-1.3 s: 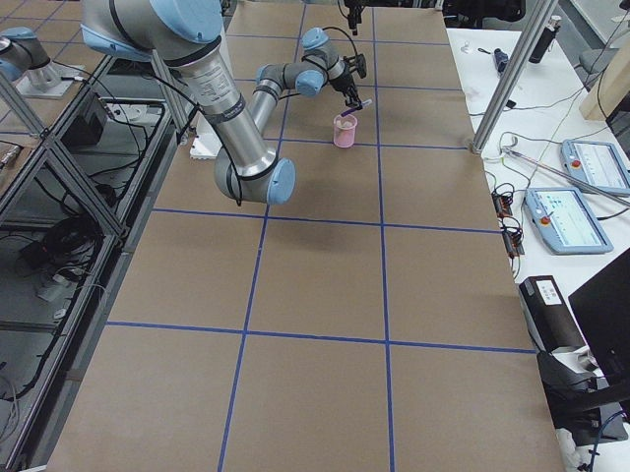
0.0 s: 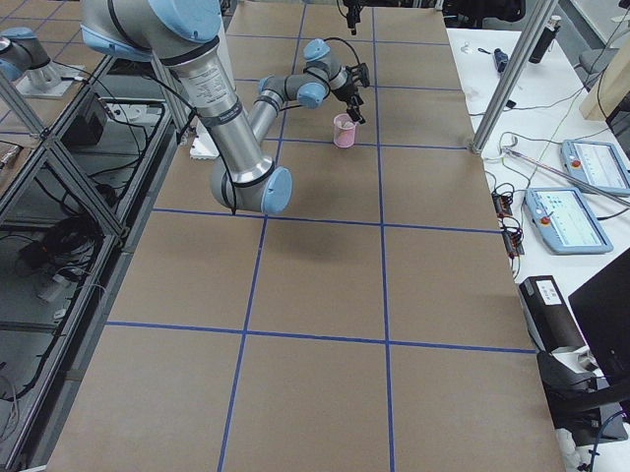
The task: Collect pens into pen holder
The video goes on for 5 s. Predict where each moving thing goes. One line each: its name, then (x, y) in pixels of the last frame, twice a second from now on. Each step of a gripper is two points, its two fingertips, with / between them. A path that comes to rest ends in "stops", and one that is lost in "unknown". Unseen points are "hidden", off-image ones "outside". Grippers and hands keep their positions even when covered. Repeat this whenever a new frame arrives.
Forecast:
robot's left gripper: (358, 25)/(354, 36) (357, 16)/(352, 27) (354, 8)/(349, 17) outside/(345, 4) outside outside/(347, 3) outside/(349, 2) outside/(349, 2) outside/(348, 4) outside/(349, 2) outside
robot's right gripper: (362, 107)/(364, 124) (370, 148)/(373, 166) (375, 206)/(380, 229) (367, 270)/(373, 299) (357, 285)/(362, 316) (361, 281)/(365, 313) (362, 278)/(367, 310) (358, 285)/(364, 317) (353, 292)/(358, 324) (357, 292)/(361, 325) (353, 295)/(357, 328)

